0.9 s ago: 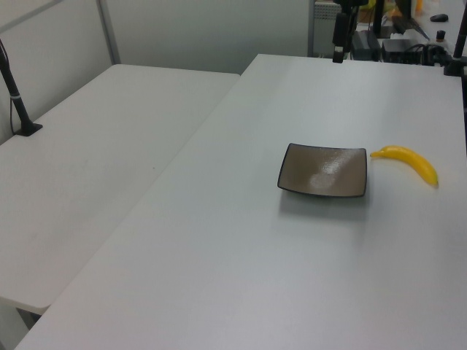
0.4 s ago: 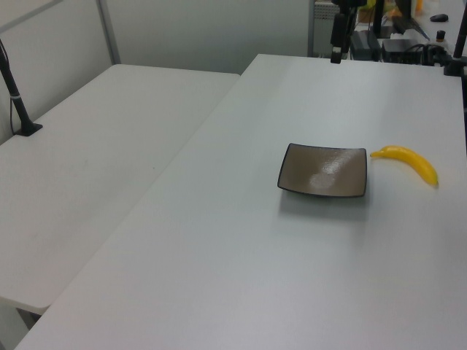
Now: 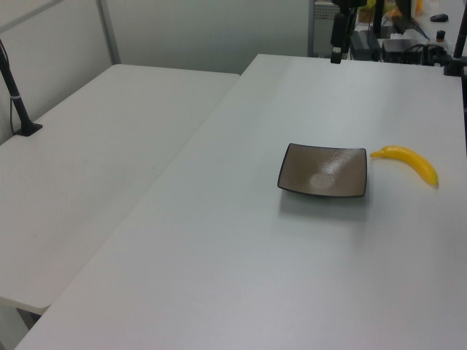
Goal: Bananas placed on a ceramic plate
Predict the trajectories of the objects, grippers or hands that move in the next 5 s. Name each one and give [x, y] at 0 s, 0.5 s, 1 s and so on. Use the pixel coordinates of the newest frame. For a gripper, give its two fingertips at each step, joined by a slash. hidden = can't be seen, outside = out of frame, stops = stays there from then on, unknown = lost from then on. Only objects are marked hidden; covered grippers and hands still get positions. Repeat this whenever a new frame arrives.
yellow banana: [412, 159] [412, 159] [412, 159] [412, 159] [412, 159] [412, 159] [412, 159] [412, 159] [414, 153] [418, 122] [395, 81]
gripper: [343, 53]/[335, 63] [347, 54]/[340, 63] [390, 54]/[384, 65] [429, 79]/[422, 93] [433, 107]/[422, 120] [417, 132]/[403, 146] [410, 146]/[397, 160] [408, 152]/[399, 161] [408, 154]/[402, 159] [414, 120]/[408, 125] [391, 81]/[385, 84]

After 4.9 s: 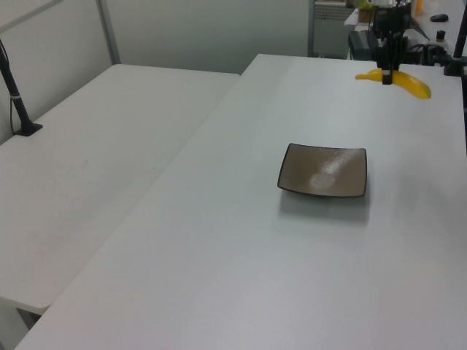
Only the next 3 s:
yellow banana: [398, 80] [370, 92] [333, 122] [320, 151] [324, 162] [326, 170] [326, 170]
gripper: [395, 83]/[389, 86] [367, 95]/[361, 96] [331, 125]/[324, 126] [318, 150]/[311, 152] [322, 153]/[305, 158] [331, 112]/[317, 117] [364, 56]/[352, 64]

